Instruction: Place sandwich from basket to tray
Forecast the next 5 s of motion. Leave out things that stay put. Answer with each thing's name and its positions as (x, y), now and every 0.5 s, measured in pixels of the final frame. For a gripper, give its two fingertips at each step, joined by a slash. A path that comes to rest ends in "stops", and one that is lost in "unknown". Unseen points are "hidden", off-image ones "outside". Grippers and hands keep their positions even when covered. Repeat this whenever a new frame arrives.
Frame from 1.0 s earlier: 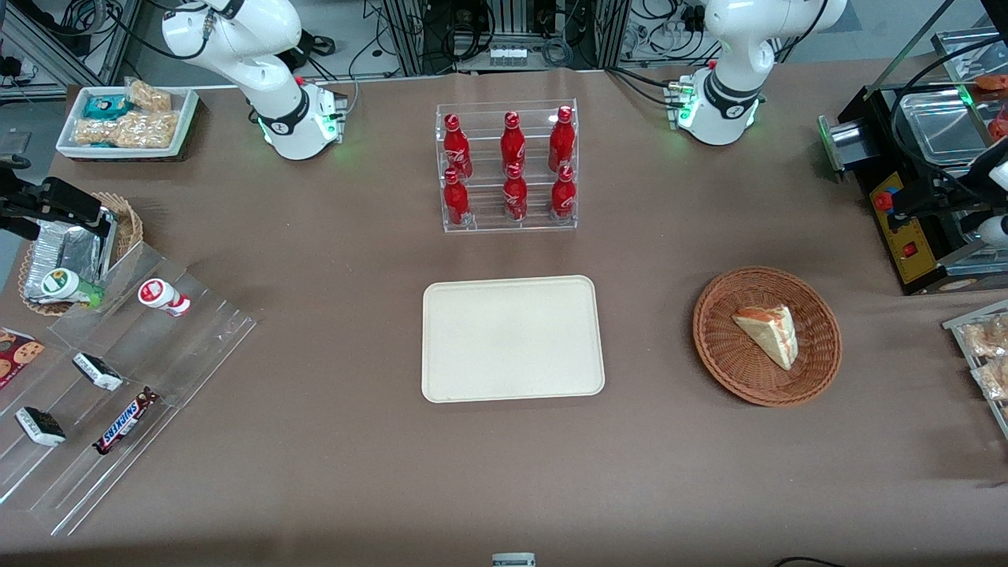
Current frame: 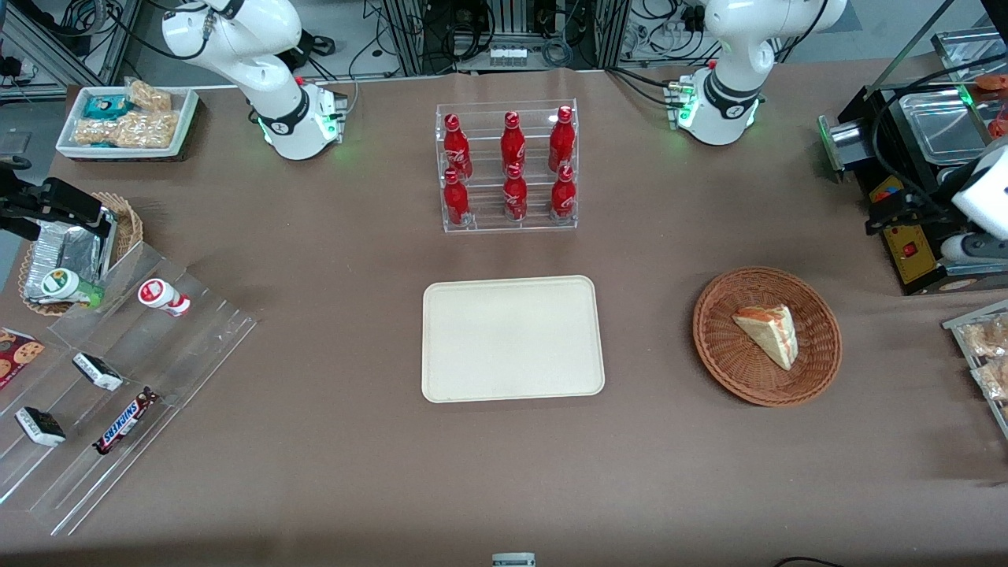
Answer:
triangular wrapped sandwich: (769, 334) (769, 334) (769, 334) (766, 336) (762, 338) (728, 343) (621, 349) (539, 345) (498, 339) stops
gripper: (870, 230)/(931, 233) (820, 270)/(871, 272) (789, 299)/(831, 284) (766, 330)/(793, 300) (767, 334)/(780, 315) (742, 335)/(748, 329) (613, 334)/(620, 331) (520, 326)/(527, 324) (496, 321)/(502, 320) (493, 320)/(510, 318) (500, 326)/(547, 315)

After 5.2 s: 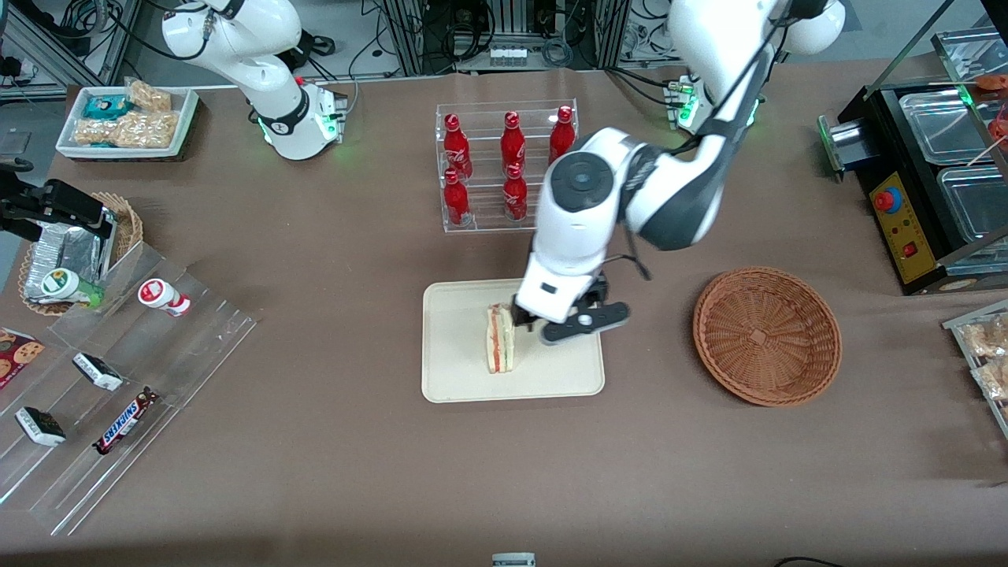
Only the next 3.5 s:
gripper: (530, 328)/(579, 313) (644, 328)/(695, 316) (792, 287)/(848, 285) (863, 260)/(924, 257) (875, 255)/(939, 251) (870, 238)/(932, 234) (860, 224)/(920, 220) (868, 222)/(931, 218)

